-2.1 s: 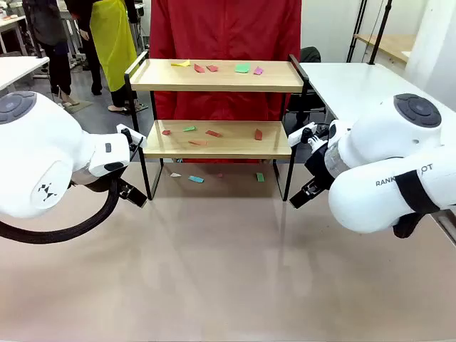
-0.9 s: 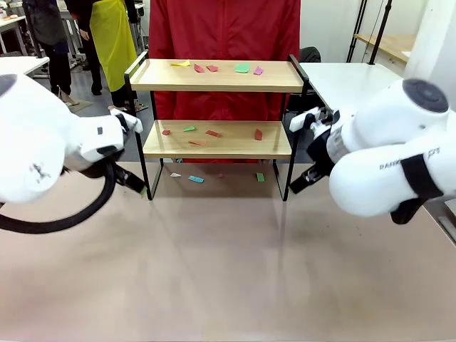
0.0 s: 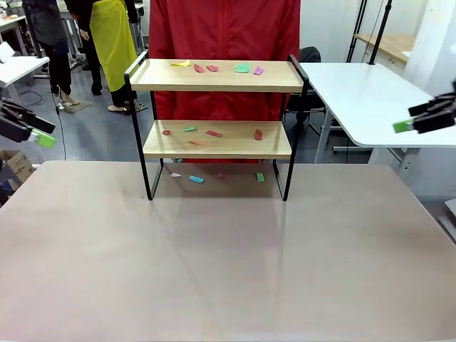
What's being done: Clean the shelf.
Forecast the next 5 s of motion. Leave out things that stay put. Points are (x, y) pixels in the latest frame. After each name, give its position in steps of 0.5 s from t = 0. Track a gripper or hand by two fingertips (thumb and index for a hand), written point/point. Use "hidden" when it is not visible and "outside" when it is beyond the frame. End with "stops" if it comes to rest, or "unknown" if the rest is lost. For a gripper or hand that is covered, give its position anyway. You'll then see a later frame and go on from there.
robot's left gripper: (53, 144)/(55, 130) (46, 150)/(53, 134) (48, 152)/(54, 135) (48, 150)/(57, 136) (46, 149)/(58, 135) (43, 150)/(57, 133) (38, 148)/(54, 130) stops
robot's right gripper: (412, 115)/(398, 128) (430, 129)/(422, 142) (428, 131)/(419, 142) (425, 131)/(418, 143) (417, 129)/(413, 141) (423, 119)/(420, 130) (426, 115)/(423, 126) stops

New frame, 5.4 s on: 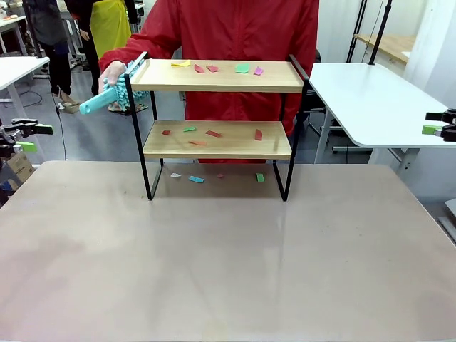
turquoise microfiber duster: (120, 89) (118, 88) (115, 87) (113, 88) (111, 88) stops
human hand: (111, 83)/(100, 93) (109, 84)/(98, 95) (103, 86)/(93, 98) (101, 88)/(91, 99) stops
robot's left gripper: (39, 148)/(54, 130) (38, 147)/(54, 130) (29, 83)/(41, 75) (20, 52)/(22, 49) (51, 72)/(39, 71) (71, 82)/(54, 83) (83, 83)/(58, 79) (98, 108)/(66, 100) (105, 120)/(72, 113) (94, 117)/(86, 115) (93, 116)/(86, 114)

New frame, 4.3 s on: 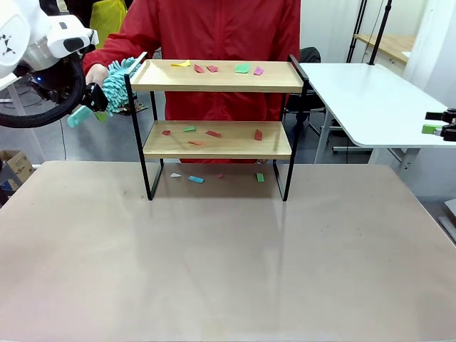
turquoise microfiber duster: (109, 90) (109, 90) (108, 92) (106, 95) (105, 94) (89, 90) (58, 96) (36, 124) (33, 166) (37, 187) (39, 188)
human hand: (97, 88)/(87, 100) (98, 88)/(88, 101) (104, 99)/(95, 109) (112, 114)/(103, 122) outside outside outside outside outside outside outside
robot's left gripper: (99, 117)/(79, 113) (97, 117)/(83, 114) (89, 115)/(84, 114) (89, 117)/(84, 116) (89, 117)/(85, 117) (53, 104)/(48, 102) outside outside outside outside outside

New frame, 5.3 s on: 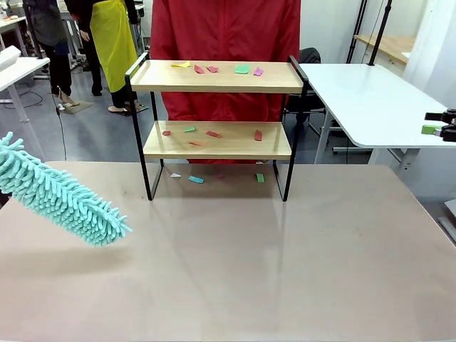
turquoise microfiber duster: (39, 189) (39, 189) (39, 189) (39, 189) (78, 184) (142, 177) (205, 168) (227, 177) (226, 185) (222, 191) (219, 194)
robot's left gripper: outside outside outside outside outside (40, 147)/(44, 143) (125, 164)/(126, 160) (157, 192)/(157, 188) (162, 188)/(162, 185) (181, 200)/(178, 198) (175, 212)/(172, 210)

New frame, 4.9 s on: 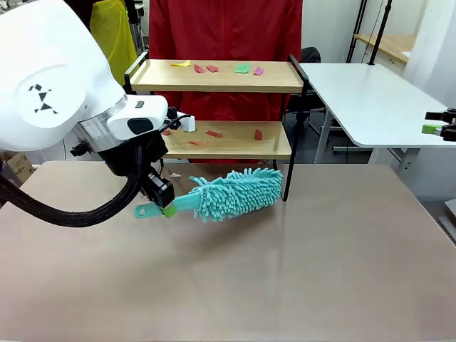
turquoise microfiber duster: (217, 196) (226, 187) (238, 182) (244, 176) (250, 170) (261, 170) (263, 176) (257, 176) (250, 175) (229, 174) (207, 175)
robot's left gripper: (173, 213)/(170, 211) (193, 206)/(189, 204) (215, 202)/(211, 201) (231, 193)/(227, 192) (240, 186)/(236, 186) (258, 192)/(254, 192) (263, 206)/(258, 206) (261, 205)/(257, 206) (247, 205)/(242, 206) (226, 202)/(221, 203) (205, 204)/(200, 205)

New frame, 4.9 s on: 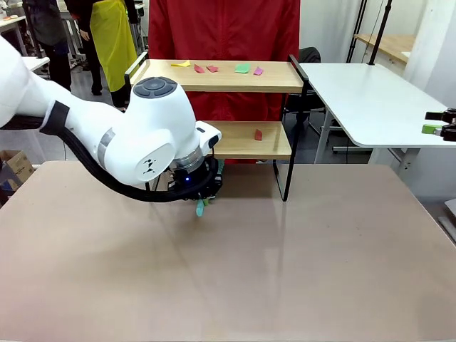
turquoise microfiber duster: (211, 175) (191, 177) (167, 177) (162, 177) (162, 177) (164, 175) (173, 176) (184, 179) (194, 181) (177, 187) (152, 196)
robot's left gripper: (209, 203)/(205, 204) (189, 208)/(184, 209) (161, 205)/(156, 206) (155, 207)/(150, 207) (156, 207)/(152, 208) (160, 202)/(155, 202) (166, 202)/(161, 202) (172, 204)/(167, 204) (165, 204)/(162, 202) (138, 211)/(136, 209) (123, 214)/(122, 212)

